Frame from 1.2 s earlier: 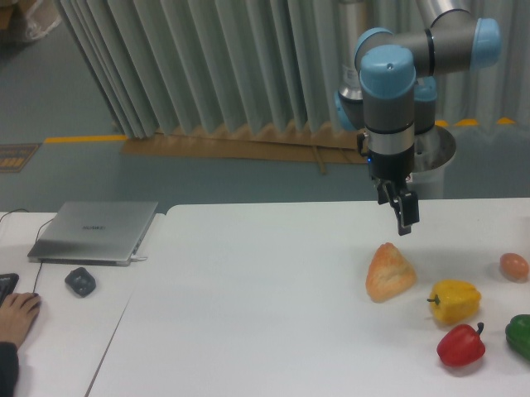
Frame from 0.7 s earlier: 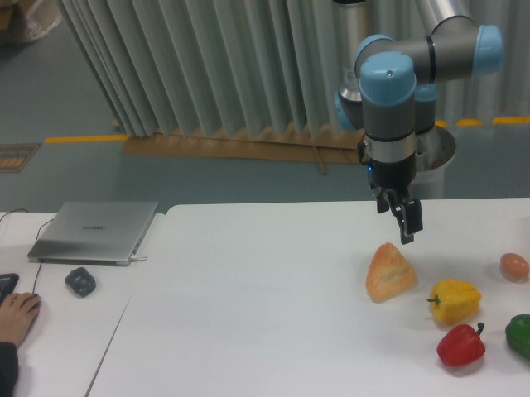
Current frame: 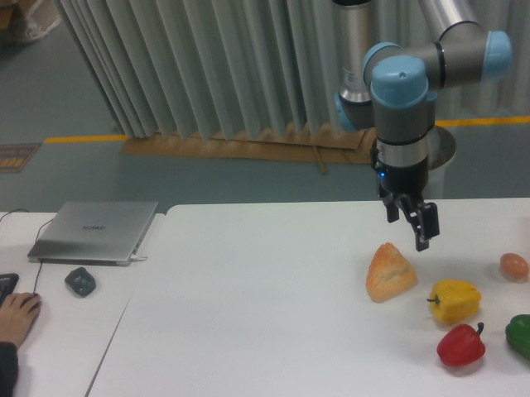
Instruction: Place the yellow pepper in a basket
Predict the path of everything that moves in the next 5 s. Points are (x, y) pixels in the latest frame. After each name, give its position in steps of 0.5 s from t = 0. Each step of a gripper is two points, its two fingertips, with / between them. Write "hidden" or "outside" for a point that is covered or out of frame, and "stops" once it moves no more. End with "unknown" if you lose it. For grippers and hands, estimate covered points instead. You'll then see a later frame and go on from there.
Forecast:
yellow bell pepper: (455, 301) (455, 301) (455, 301) (455, 301) (455, 301) (455, 301) (457, 302) (455, 294) (467, 275) (494, 251) (527, 241)
gripper: (422, 248)/(395, 222) (446, 264)/(411, 240) (454, 278)/(423, 250) (463, 284)/(436, 254) (472, 295)/(445, 263) (471, 311)/(444, 278) (466, 311)/(442, 282) (463, 304)/(447, 285) (455, 278)/(440, 259) (500, 257)/(486, 236) outside

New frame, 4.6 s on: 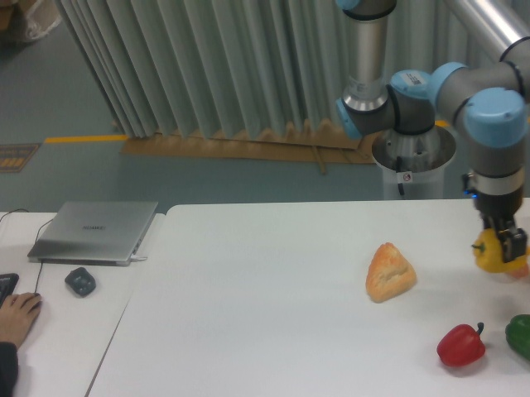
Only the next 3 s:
yellow bell pepper: (501, 250) (528, 240) hidden hidden hidden hidden hidden
gripper: (507, 256)/(493, 235) outside outside outside outside outside outside

